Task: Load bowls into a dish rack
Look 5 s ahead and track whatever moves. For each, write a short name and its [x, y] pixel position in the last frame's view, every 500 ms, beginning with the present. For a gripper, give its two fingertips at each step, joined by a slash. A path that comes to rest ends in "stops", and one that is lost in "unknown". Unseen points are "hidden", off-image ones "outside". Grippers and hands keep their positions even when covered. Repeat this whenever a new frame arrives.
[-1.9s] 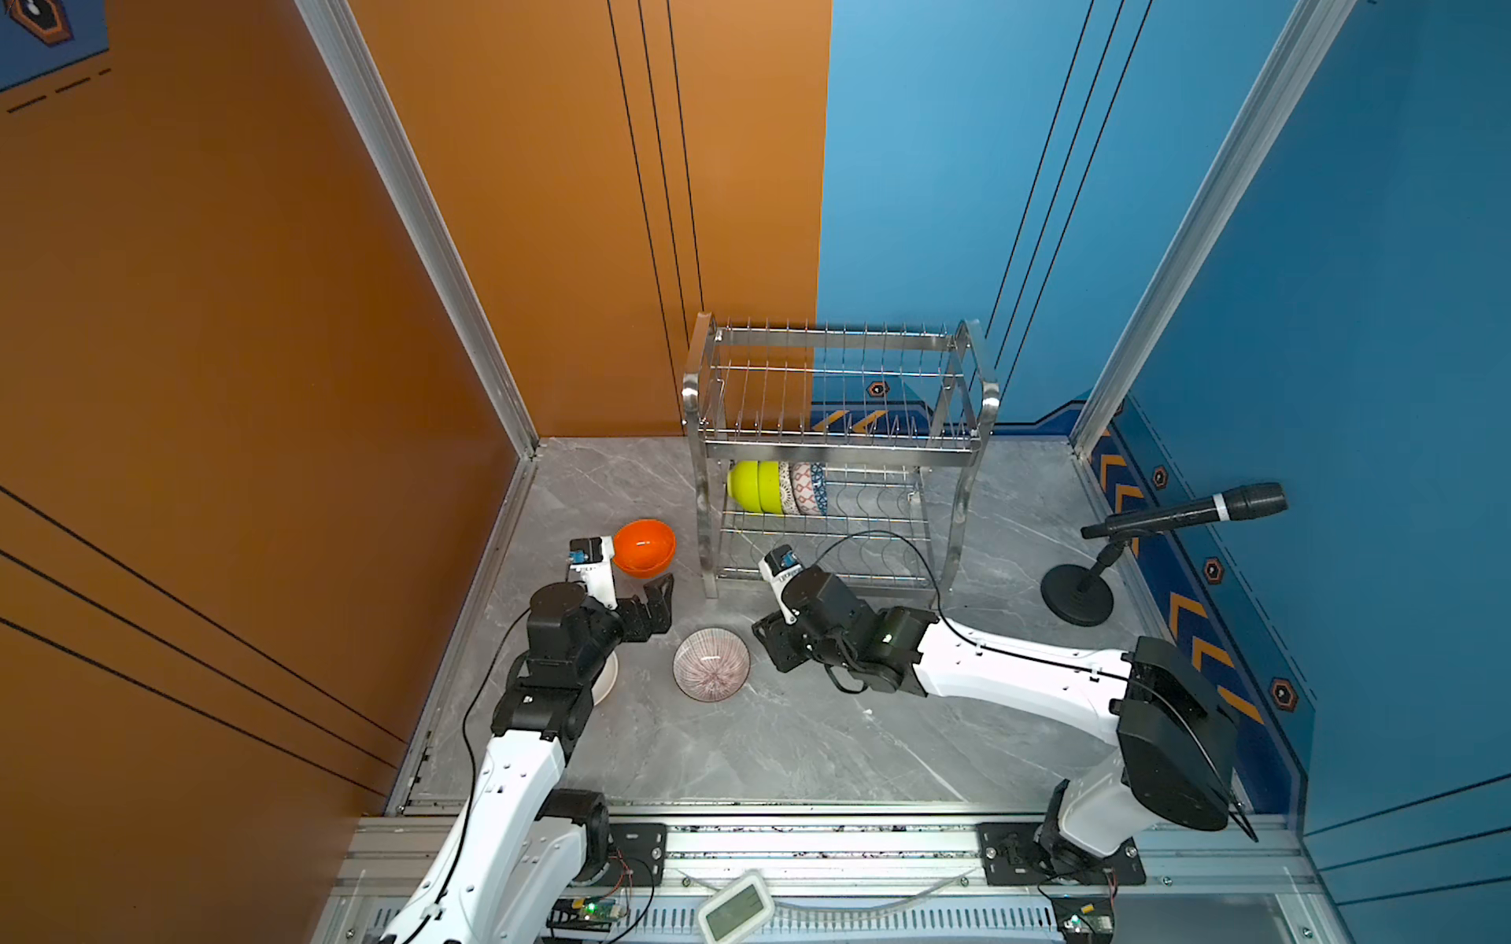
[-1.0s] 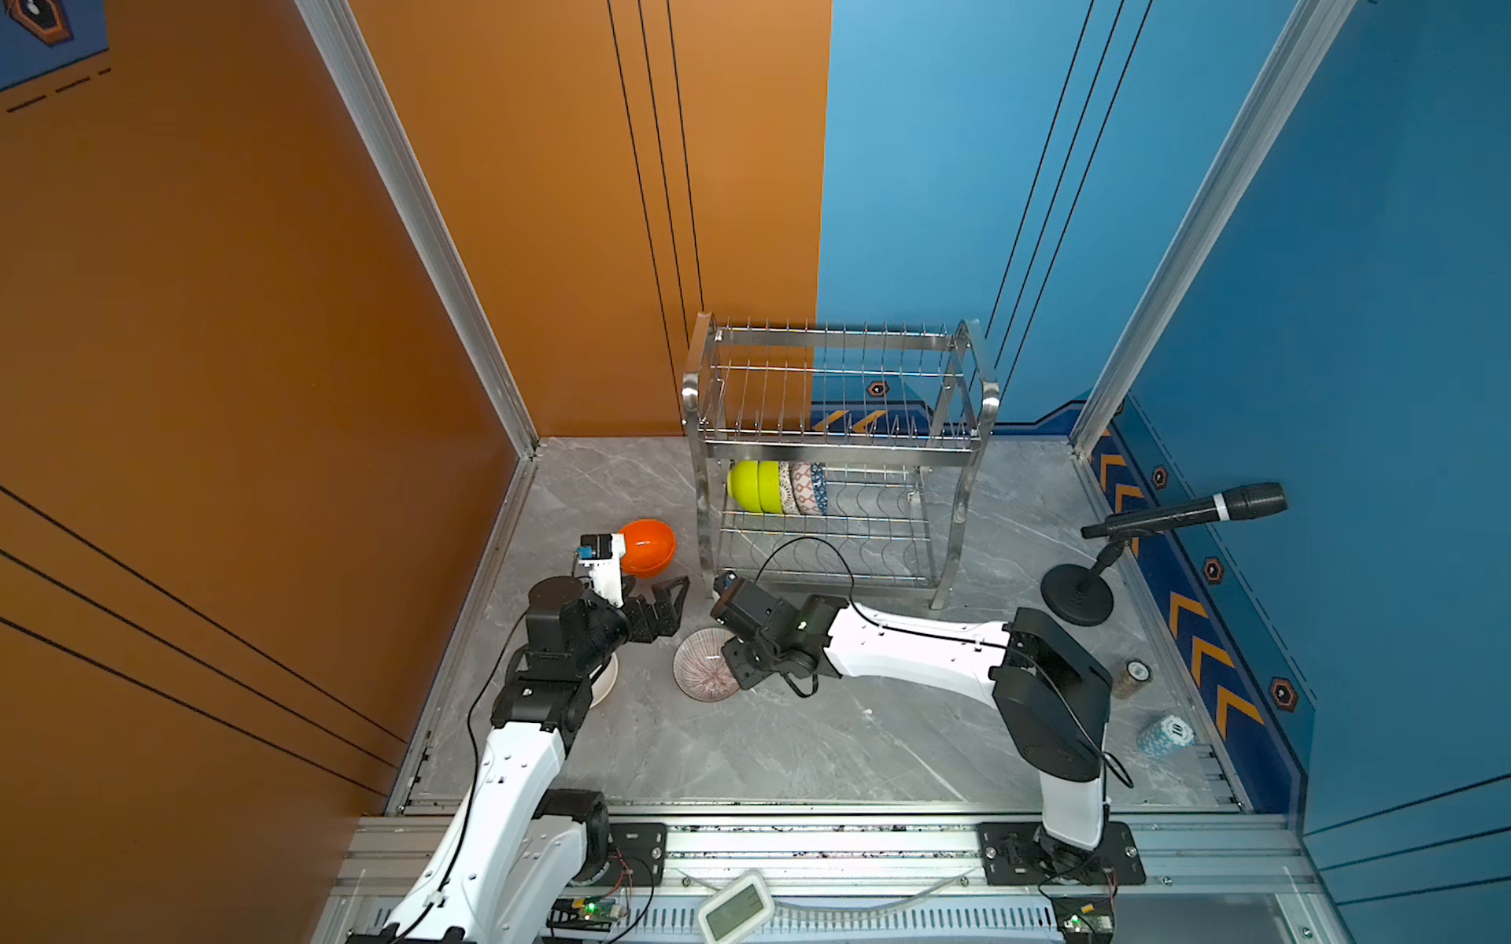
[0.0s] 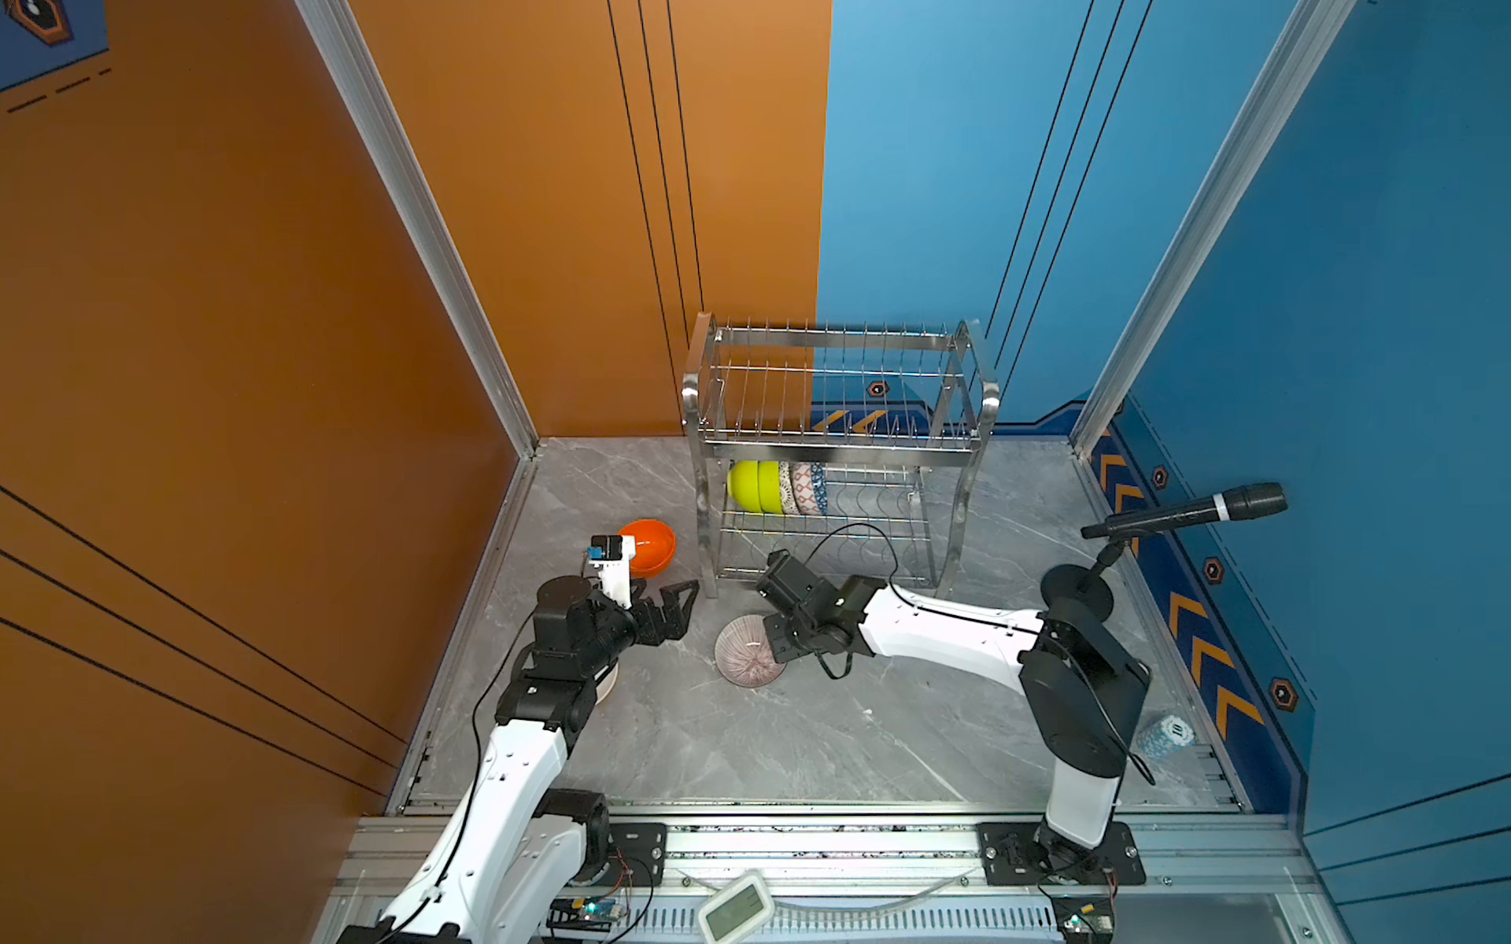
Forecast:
pink patterned bowl: [751, 651] [791, 643] [815, 637] [815, 637] hidden hidden hidden hidden hidden hidden [836, 557]
robot's left gripper: [647, 582]/[697, 585] [692, 594]/[739, 611] [684, 588]/[735, 609] [633, 580]/[689, 583] [629, 581]/[685, 582] [628, 582]/[684, 582] [629, 582]/[684, 583] [651, 580]/[703, 586] [693, 581]/[739, 602] [707, 588]/[751, 615] [699, 587]/[747, 612]
robot's right gripper: [783, 635]/[785, 634] [844, 628]/[853, 626] [836, 614]/[867, 601] [788, 651]/[817, 623] [784, 674]/[800, 652] [790, 675]/[801, 659] [796, 668]/[797, 665] [798, 660]/[799, 658] [801, 655]/[802, 653] [796, 631]/[798, 629] [806, 591]/[808, 590]

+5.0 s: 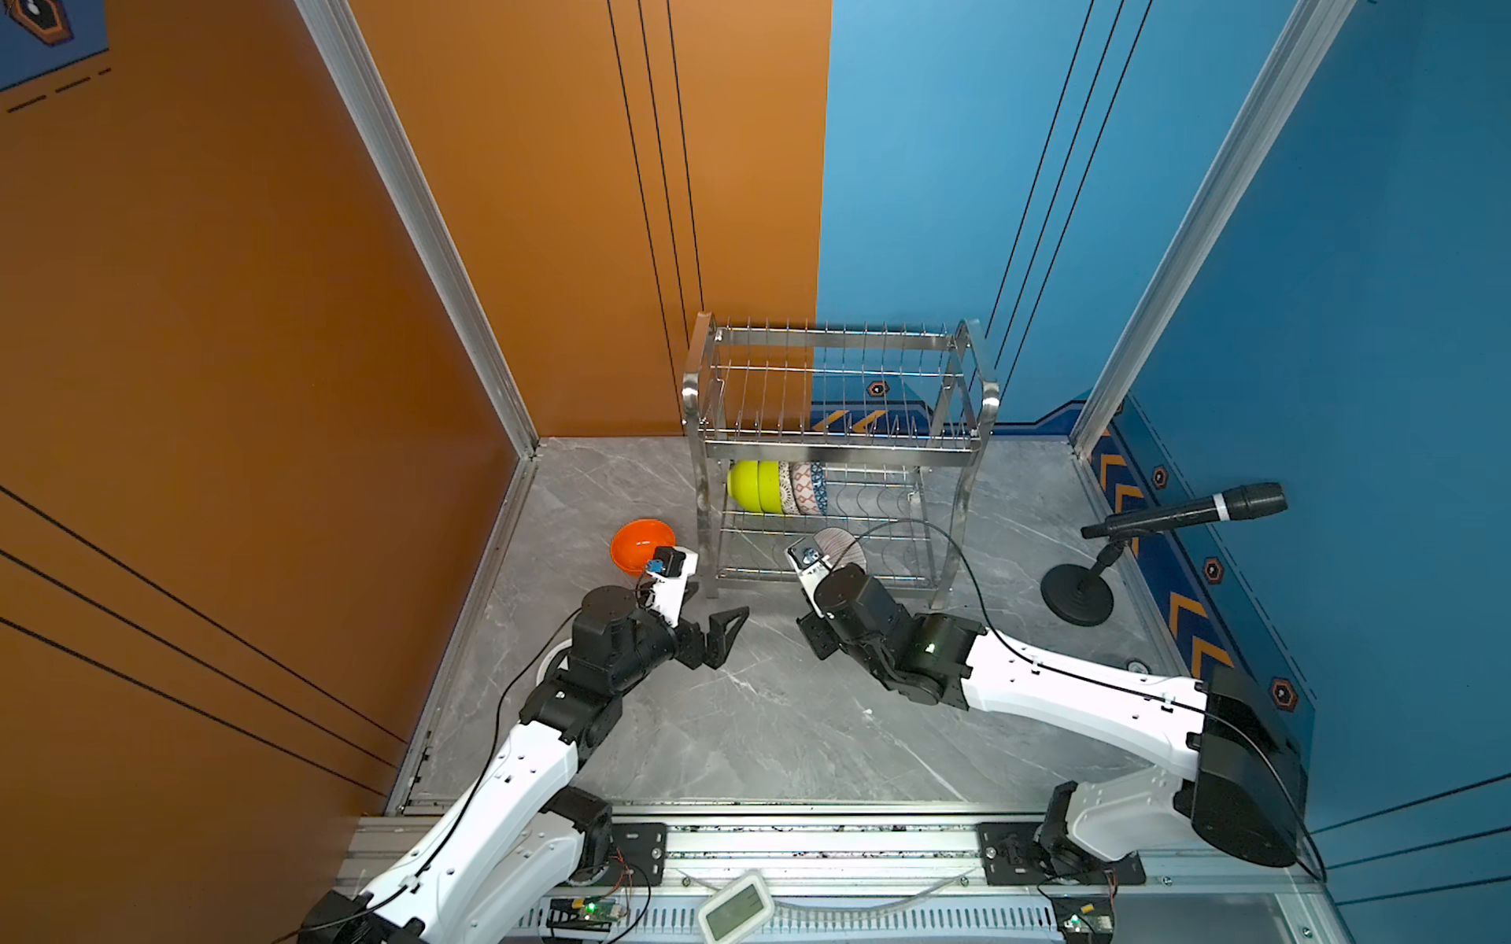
pink patterned bowl: [836, 557] [849, 545] [862, 533] [858, 520] [849, 507] [846, 494] [838, 487] stops
robot's right gripper: [806, 591]/[808, 590] [821, 550]/[823, 549] [829, 537]/[831, 537] [828, 528]/[829, 529] [816, 515]/[817, 515] [837, 498]/[839, 499] [831, 482]/[832, 483] [830, 470]/[830, 471] [833, 459]/[834, 460] stops

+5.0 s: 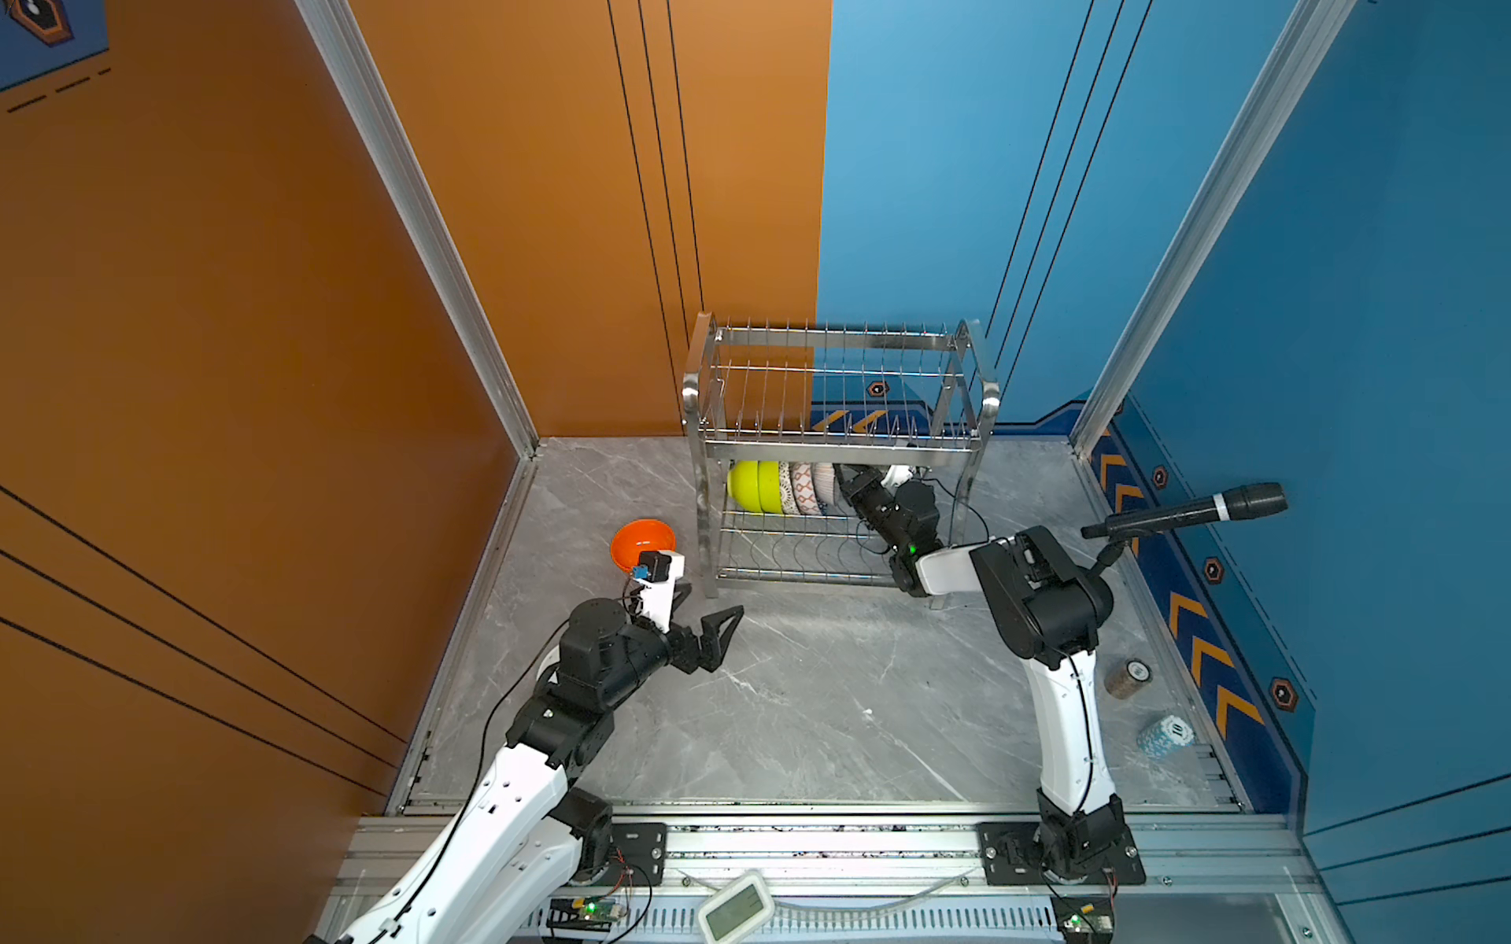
orange bowl with white interior: [581, 675] [581, 675] [581, 675] hidden [581, 675] [581, 675] [581, 675] [581, 675] [578, 675] [590, 675] [652, 670]
robot's left gripper: [691, 587]/[740, 609] [691, 587]/[740, 609] [690, 586]/[740, 609] [657, 574]/[712, 588] [614, 583]/[673, 581] [594, 604]/[650, 594] [597, 649]/[633, 635] [602, 677]/[633, 665] [610, 672]/[629, 668] [630, 670]/[634, 670] [688, 671]/[692, 672]
robot's right gripper: [836, 457]/[836, 457] [838, 467]/[838, 467] [839, 471]/[840, 475] [848, 472]/[854, 480] [845, 487]/[857, 492] [842, 518]/[857, 519] [848, 555]/[864, 553] [859, 562]/[875, 558] [862, 552]/[879, 547] [873, 545]/[891, 541] [892, 544]/[910, 541]

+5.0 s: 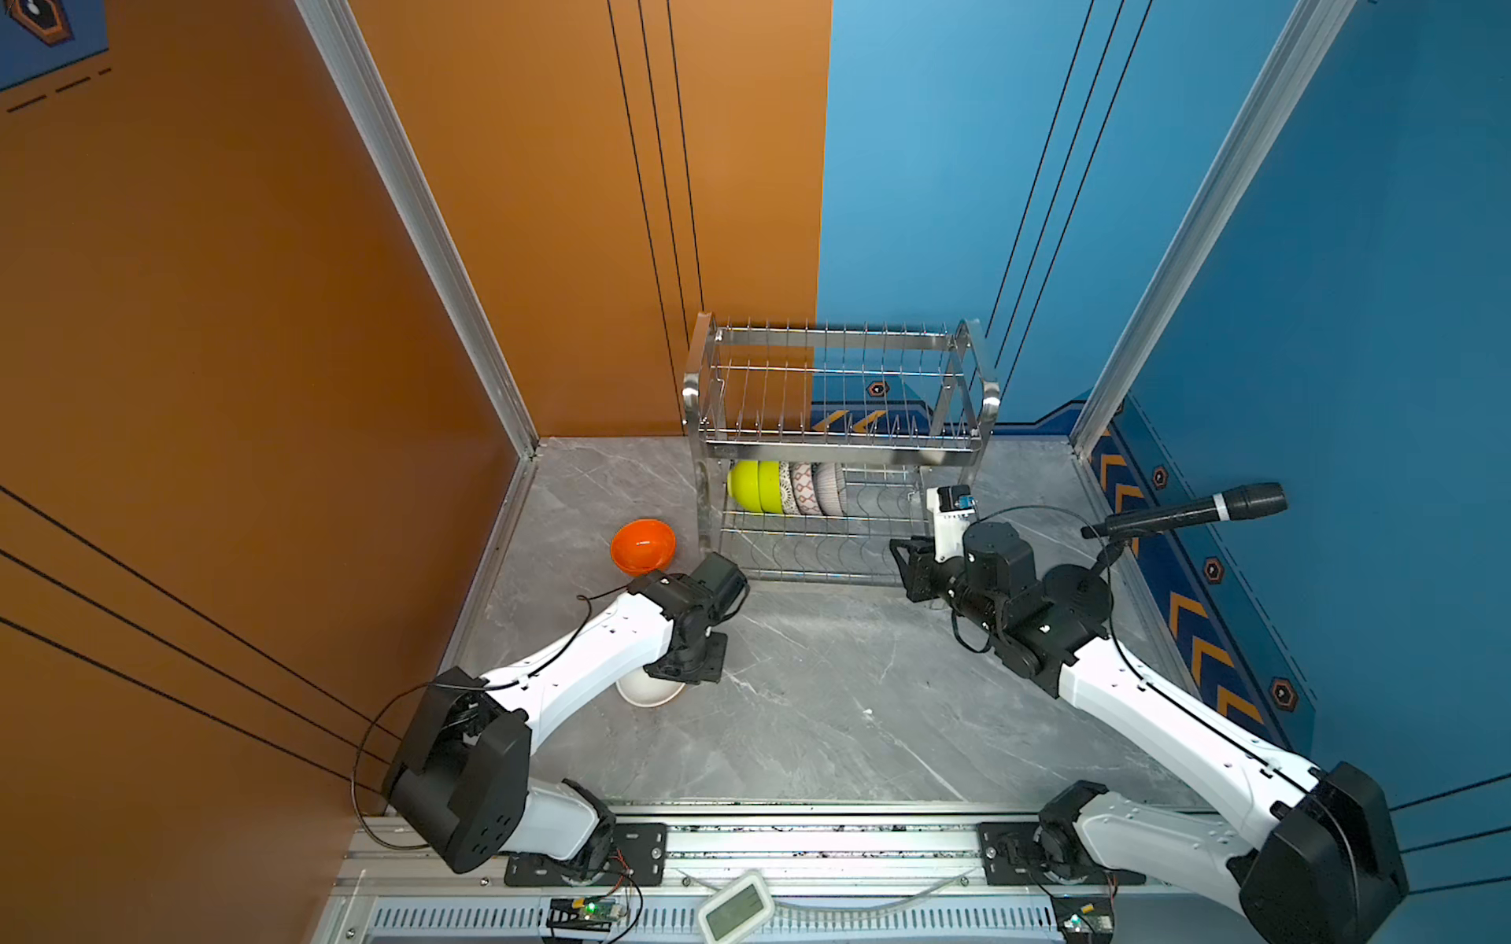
orange bowl with white interior: [652, 670] [744, 658] [791, 656] [791, 656] [791, 656] [791, 656] hidden hidden hidden hidden [824, 594]
robot's left gripper: [688, 671]/[692, 672] [778, 669]/[782, 671] [818, 671]/[829, 678] [807, 637]/[837, 652] [698, 627]/[747, 626] [645, 638]/[702, 615] [622, 665]/[666, 626] [622, 662]/[666, 625] [626, 653]/[675, 622] [637, 641]/[691, 620] [663, 616]/[717, 615]
robot's right gripper: [891, 544]/[910, 541] [916, 542]/[936, 540] [938, 548]/[958, 547] [941, 547]/[962, 546] [876, 585]/[898, 577] [788, 673]/[805, 651] [764, 700]/[777, 677] [765, 692]/[774, 677] [774, 689]/[775, 686] [785, 674]/[786, 672] [800, 626]/[802, 624]

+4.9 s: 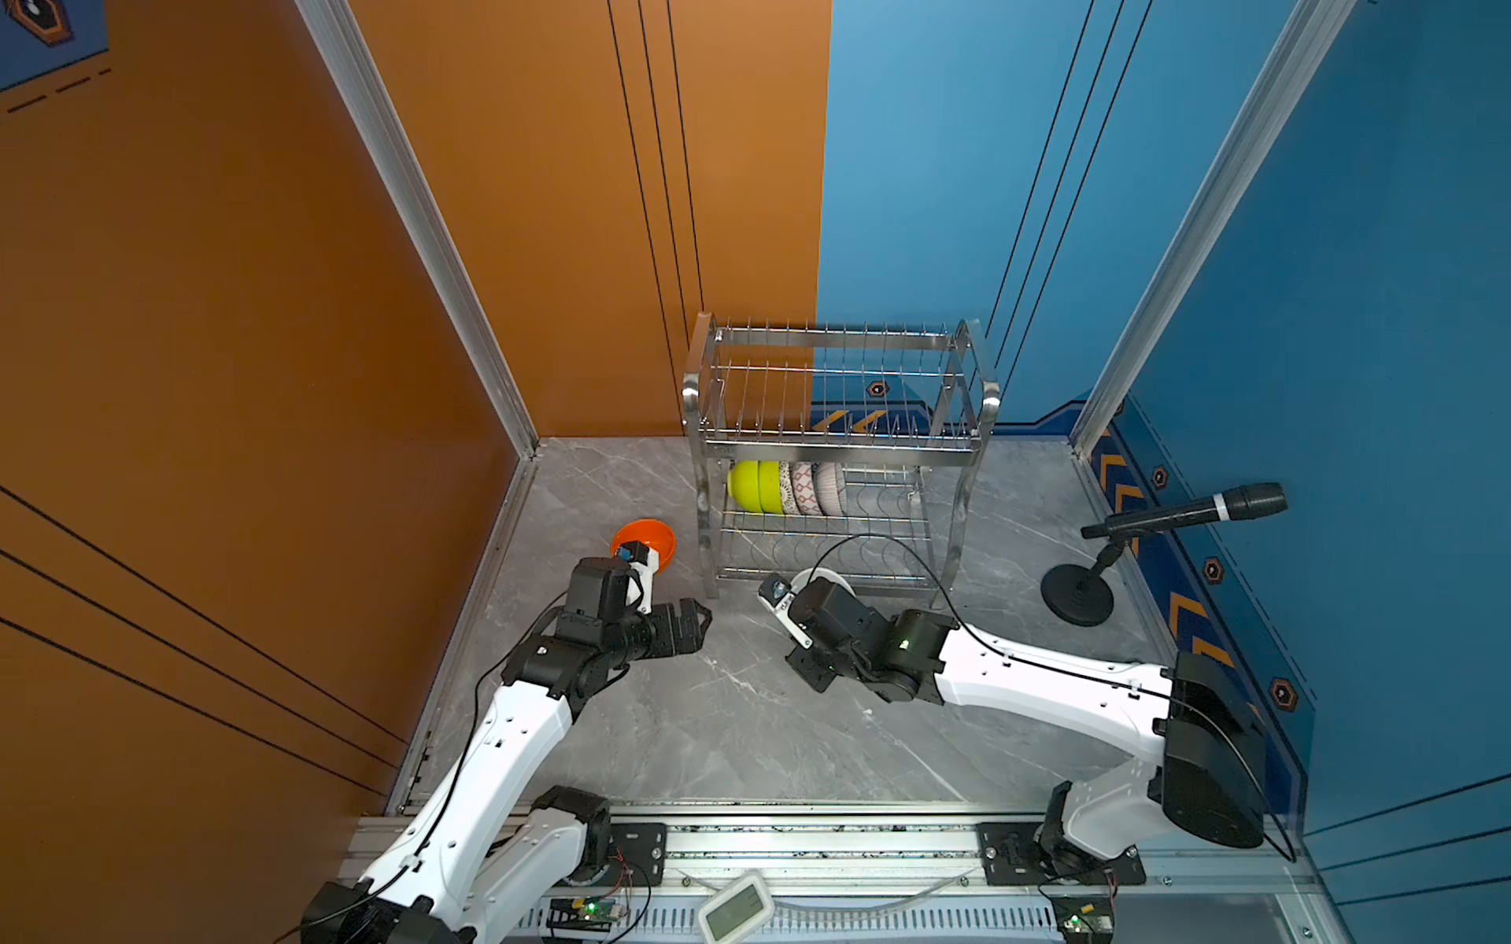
orange bowl with white interior: [819, 599] [844, 571] [869, 543] [878, 514] [888, 495] [876, 484] [859, 484] stops
robot's left gripper: [655, 622]/[710, 616] [677, 613]/[729, 627] [682, 605]/[732, 627] [682, 599]/[732, 622] [686, 600]/[734, 623] stops
robot's right gripper: [795, 636]/[797, 634] [822, 587]/[825, 586] [832, 553]/[835, 553] [842, 515]/[845, 515] [852, 482]/[855, 483] [854, 474]/[856, 475] [853, 465]/[855, 466] stops

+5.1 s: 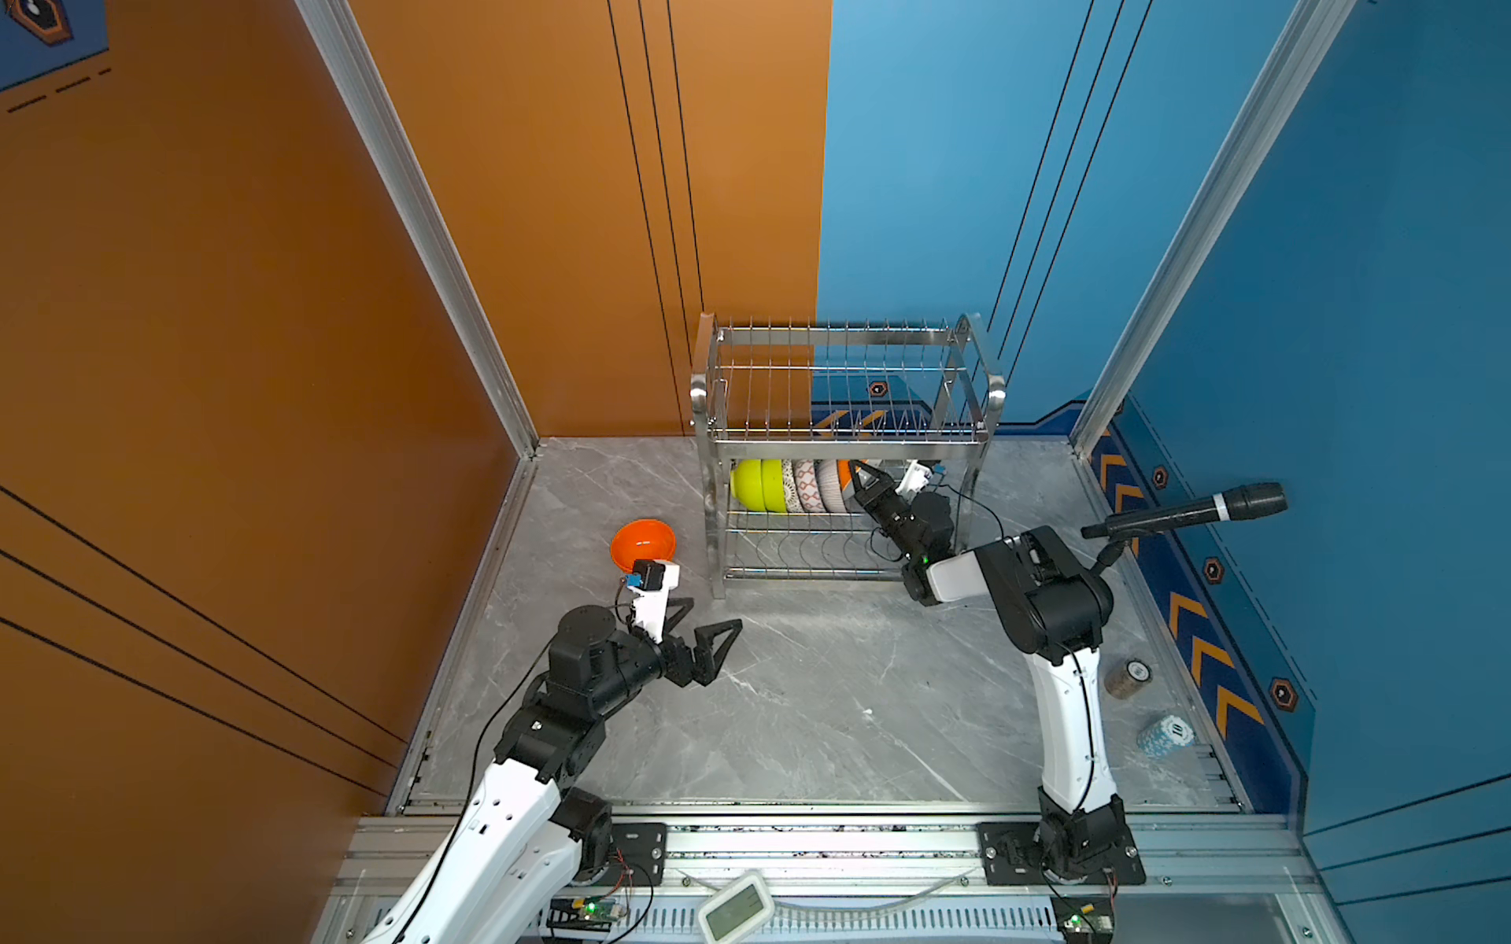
robot's left gripper: [694, 603]/[740, 625] [695, 603]/[741, 625] [695, 603]/[741, 625] [692, 604]/[739, 625] [644, 605]/[701, 611] [628, 611]/[686, 612] [612, 613]/[672, 607] [596, 620]/[647, 600] [602, 583]/[632, 565] [605, 560]/[628, 546] [611, 576]/[628, 567]
robot's right gripper: [854, 461]/[855, 462] [854, 466]/[855, 468] [854, 472]/[857, 476] [851, 477]/[862, 485] [849, 477]/[868, 485] [857, 489]/[880, 497] [859, 491]/[884, 497] [847, 517]/[873, 519] [832, 565]/[859, 560] [828, 575]/[855, 567] [843, 567]/[869, 560]

